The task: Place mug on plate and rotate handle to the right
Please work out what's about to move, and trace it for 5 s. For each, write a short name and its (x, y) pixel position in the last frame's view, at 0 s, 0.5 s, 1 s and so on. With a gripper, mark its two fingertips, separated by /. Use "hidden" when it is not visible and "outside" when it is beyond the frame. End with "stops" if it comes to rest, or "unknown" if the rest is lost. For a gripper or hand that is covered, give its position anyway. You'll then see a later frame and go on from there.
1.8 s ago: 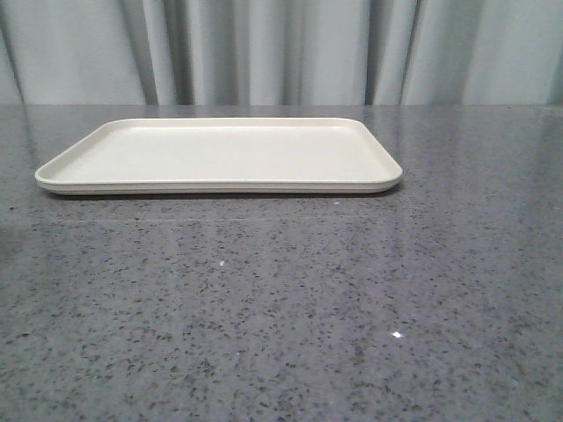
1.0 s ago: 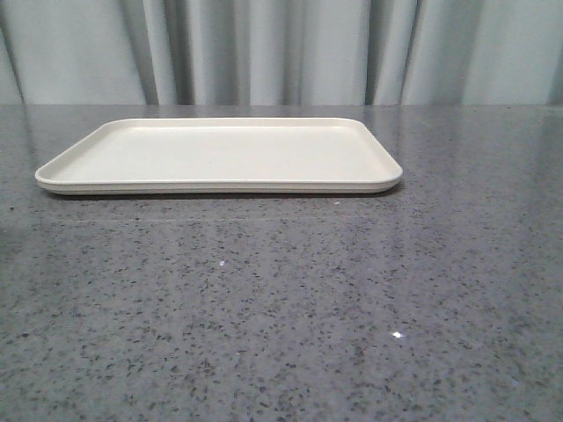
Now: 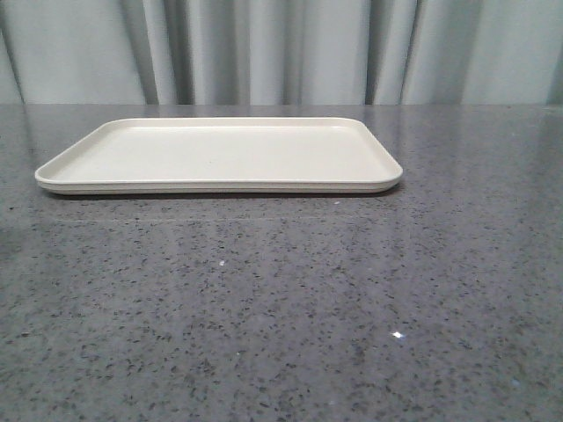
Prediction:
white smiley mug with black handle: hidden hidden hidden hidden hidden hidden hidden hidden (62, 37) (175, 65) (217, 108)
left gripper: outside outside outside outside outside outside outside outside outside (145, 50)/(161, 46) (164, 85)/(180, 81)

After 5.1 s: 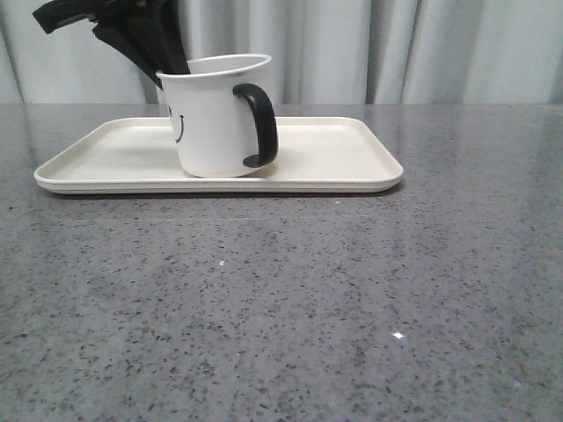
left gripper: (169, 93)/(185, 90) (171, 95)/(188, 92) (168, 98)/(197, 92) (157, 96)/(213, 84) outside outside outside outside outside outside outside

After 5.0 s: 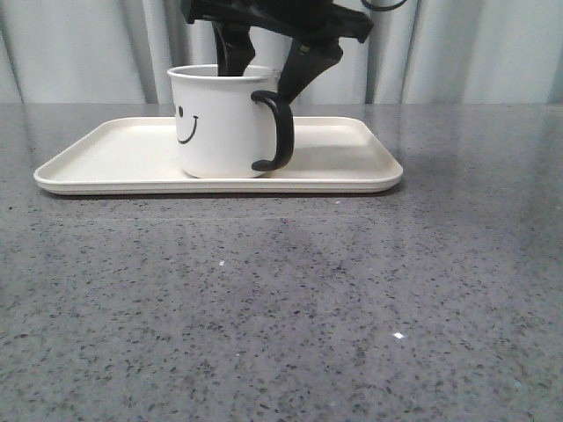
white smiley mug with black handle: (229, 121) (222, 120) (232, 67) (230, 75) (226, 87) (228, 96) (230, 120) stops
right gripper: (227, 95)/(281, 103) (253, 95)/(267, 96) (257, 31)/(270, 32) (243, 40)/(255, 40) (234, 56)/(246, 55) (231, 68)/(244, 67) (230, 93)/(243, 91) (230, 93)/(243, 91) (220, 92)/(249, 88) outside outside

